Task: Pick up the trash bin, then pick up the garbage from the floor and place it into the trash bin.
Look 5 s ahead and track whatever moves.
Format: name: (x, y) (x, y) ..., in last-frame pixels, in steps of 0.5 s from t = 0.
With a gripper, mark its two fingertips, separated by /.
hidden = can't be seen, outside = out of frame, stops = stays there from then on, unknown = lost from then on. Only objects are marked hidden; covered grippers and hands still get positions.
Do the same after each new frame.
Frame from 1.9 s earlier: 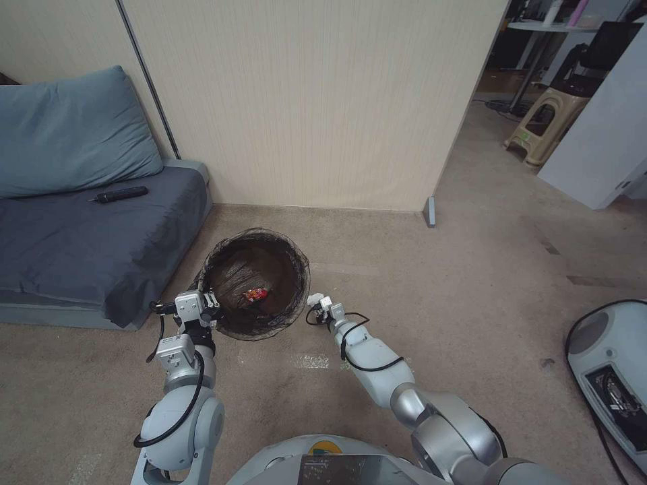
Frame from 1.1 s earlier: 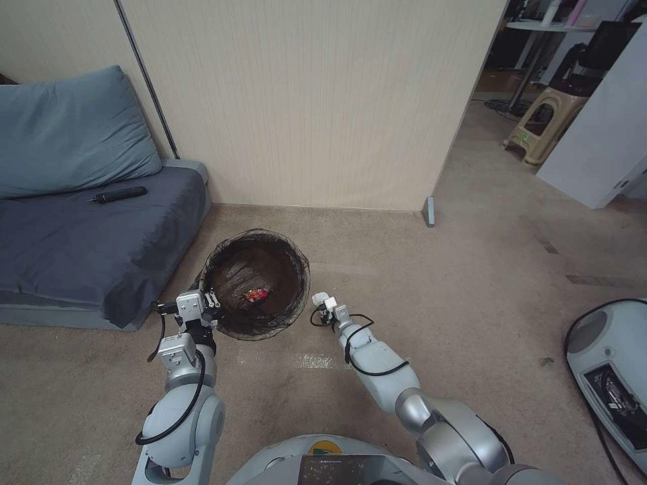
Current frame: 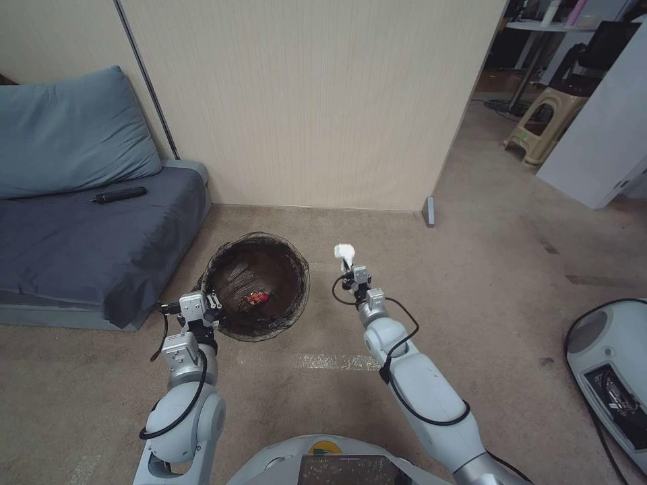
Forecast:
trash bin with black liner: (255, 287) (264, 295) (271, 300) (272, 300) (271, 297) (270, 297) (269, 297) (265, 300) stops
crumpled white tissue: (345, 256) (325, 222) (285, 233) (267, 253) (265, 268) (266, 290) (268, 312) (265, 315) (261, 312) stops
red and orange candy wrapper: (258, 298) (266, 308) (274, 315) (275, 315) (274, 312) hidden hidden hidden hidden hidden hidden
robot's left gripper: (209, 279)/(210, 279) (218, 285)/(219, 285) (228, 291)/(228, 291) (229, 290)/(229, 290) (227, 288)/(227, 288) (227, 287)/(227, 287) (226, 289)/(226, 289) (222, 291)/(223, 290) (216, 290)/(216, 290) stops
robot's right gripper: (342, 258)/(342, 258) (334, 212)/(333, 212) (274, 245)/(274, 245) (266, 262)/(266, 262) (267, 273)/(266, 274) (275, 271)/(255, 286) (282, 269)/(248, 294) (314, 246)/(275, 267) (389, 251)/(345, 261) (414, 275)/(370, 279) (418, 272)/(374, 275)

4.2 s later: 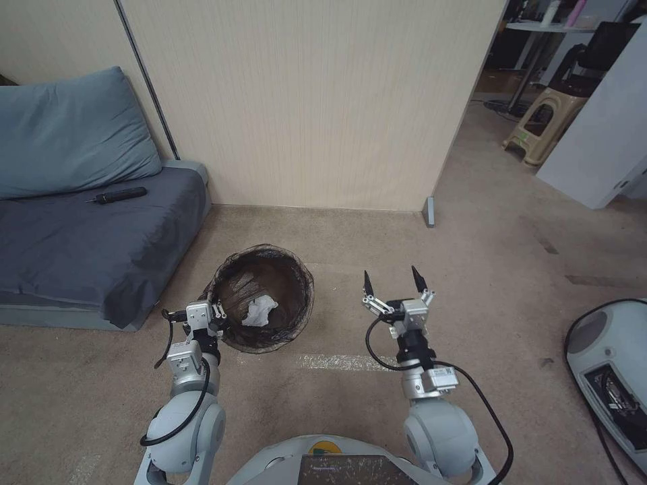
large red and white wrapper: hidden hidden hidden hidden (89, 349) (163, 301) (220, 281) (273, 267) (321, 256) (351, 260) (381, 263)
small red and white wrapper: hidden hidden hidden hidden (74, 299) (156, 257) (219, 240) (276, 228) (329, 220) (362, 225) (395, 230)
plastic bottle with green label: hidden hidden hidden hidden hidden (36, 419) (89, 380) (155, 330) (207, 291) hidden hidden
robot's right gripper: (409, 267)/(364, 272) (416, 276)/(372, 279) (421, 269)/(377, 272) (424, 262)/(380, 264) (420, 263)/(377, 265) stops

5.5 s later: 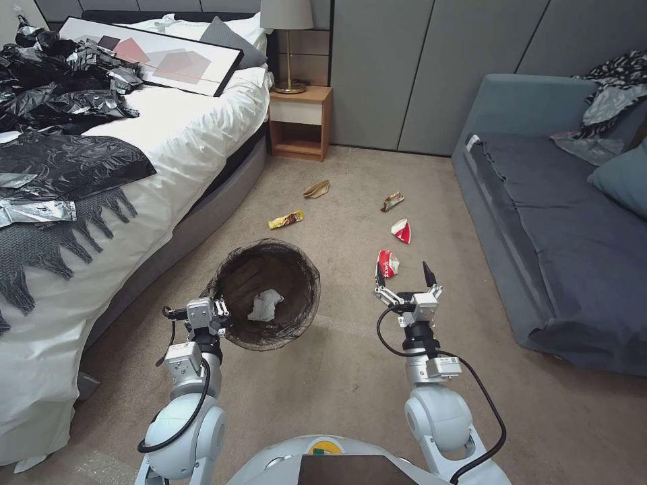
large red and white wrapper: (388, 264) (391, 276) (395, 304) (400, 319) (402, 328) stops
small red and white wrapper: (401, 231) (404, 240) (410, 261) (415, 272) (418, 279) stops
robot's right gripper: (421, 263)/(378, 264) (424, 262)/(381, 262) (425, 263)/(382, 263) (427, 262)/(383, 264) (426, 262)/(382, 265) (426, 262)/(382, 265) (426, 268)/(384, 271) (404, 295)/(372, 295) (406, 305)/(377, 305) (415, 312)/(386, 311) (419, 319)/(392, 319)

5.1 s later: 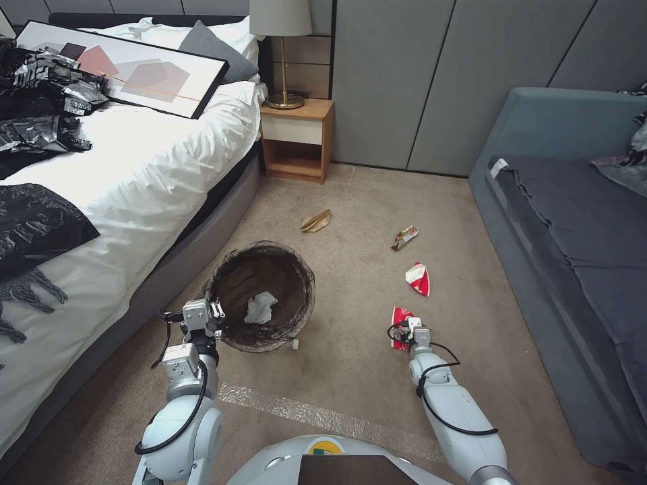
trash bin with black liner: (260, 296) (260, 295) (260, 295) (260, 295) (262, 295) (264, 297) (267, 303) (270, 306) (267, 309) (274, 305) (277, 304)
crumpled white tissue: (260, 307) (260, 306) (260, 306) (261, 305) (261, 306) (264, 308) (266, 313) (269, 315) (263, 322) (276, 315) (281, 314)
large red and white wrapper: (403, 329) (404, 328) (406, 328) (408, 328) (411, 299) (378, 240) (335, 242) (305, 258) (294, 284) (291, 299) (290, 301)
robot's left gripper: (215, 286)/(215, 286) (214, 286)/(215, 286) (215, 285)/(215, 285) (215, 284)/(215, 284) (216, 285)/(216, 285) (218, 286)/(219, 286) (223, 289)/(224, 289) (231, 292)/(231, 292) stops
robot's right gripper: (420, 321)/(394, 321) (415, 327)/(402, 326) (412, 328)/(410, 328) (414, 325)/(413, 325) (410, 293)/(410, 293) (390, 245)/(390, 245) (345, 220)/(345, 220) (301, 251)/(301, 251) (289, 278)/(289, 278) (289, 295)/(289, 295) (287, 293)/(287, 293)

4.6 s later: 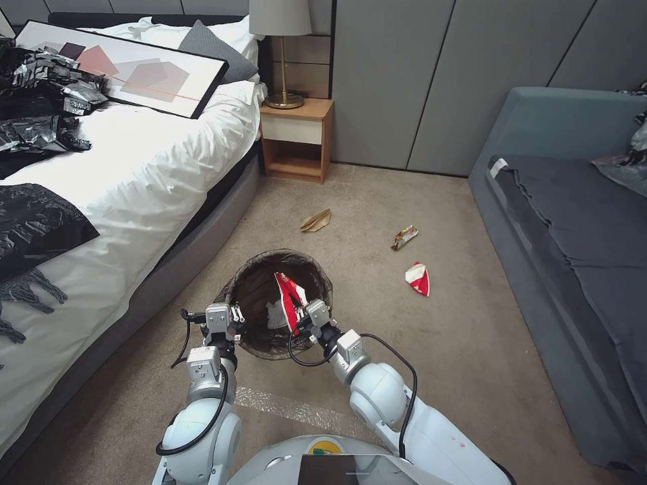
large red and white wrapper: (291, 302) (290, 300) (270, 304) stops
small red and white wrapper: (418, 279) (418, 279) (418, 279) (418, 279) (418, 279) (418, 279) (418, 279) (418, 279) (418, 279) (419, 283) (423, 293)
robot's right gripper: (289, 295)/(289, 295) (288, 293)/(287, 293) (303, 282)/(286, 296) (310, 281)/(279, 308) (309, 286)/(275, 315) (349, 257)/(308, 278) (428, 250)/(380, 255) (450, 281)/(403, 279) (450, 286)/(403, 284) stops

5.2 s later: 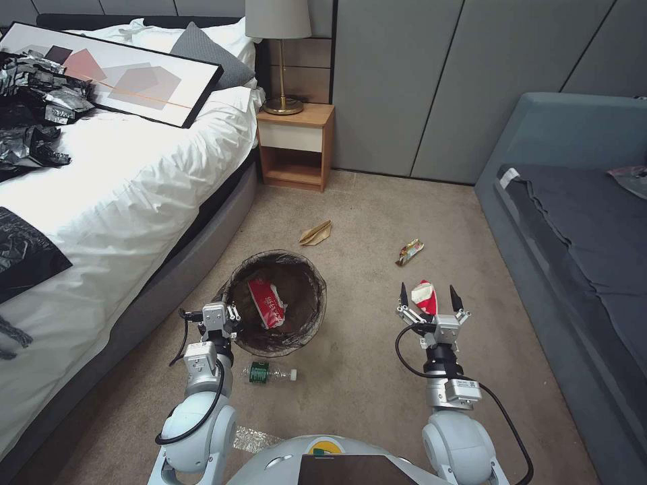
small red and white wrapper: (425, 298) (430, 312) (435, 326) (440, 340) stops
plastic bottle with green label: (269, 373) (266, 396) (263, 420) (259, 440) (258, 447) stops
robot's right gripper: (449, 287)/(403, 284) (448, 287)/(402, 284) (448, 285)/(402, 283) (447, 286)/(402, 284) (451, 281)/(405, 280) (463, 291)/(420, 288) (452, 303)/(415, 301) (459, 320)/(425, 317) (462, 328)/(429, 325) (460, 347)/(428, 344) (454, 349)/(433, 347)

